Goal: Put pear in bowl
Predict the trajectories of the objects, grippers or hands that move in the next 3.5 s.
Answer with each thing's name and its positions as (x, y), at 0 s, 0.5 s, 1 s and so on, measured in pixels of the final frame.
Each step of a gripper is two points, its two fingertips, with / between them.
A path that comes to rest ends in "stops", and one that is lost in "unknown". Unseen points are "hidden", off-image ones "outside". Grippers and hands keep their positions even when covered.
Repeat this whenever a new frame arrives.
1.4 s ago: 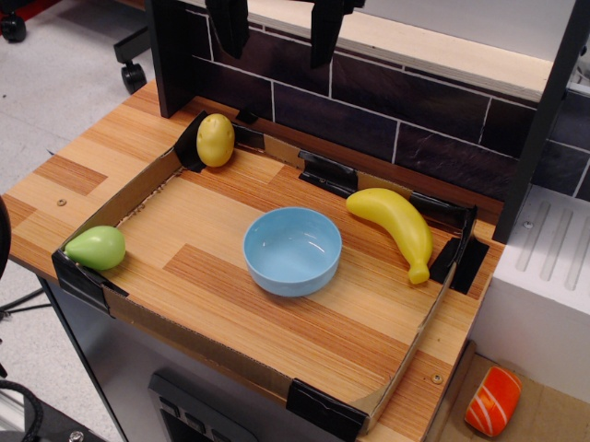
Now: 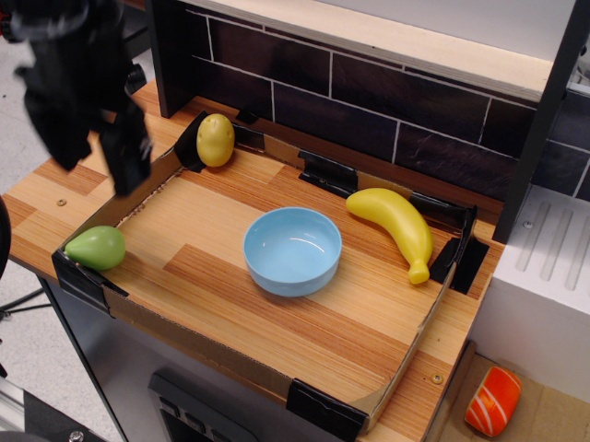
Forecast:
green pear: (96, 248) (96, 248) (97, 250) (102, 256) (100, 245) (100, 215) (190, 175) (279, 192)
black robot gripper: (69, 168)/(126, 194) (69, 207)/(125, 236) (72, 233)/(125, 263) (80, 241)/(129, 270) (84, 235)/(130, 259) (87, 208)/(133, 226) (170, 172)/(225, 184) (253, 189)/(312, 197)

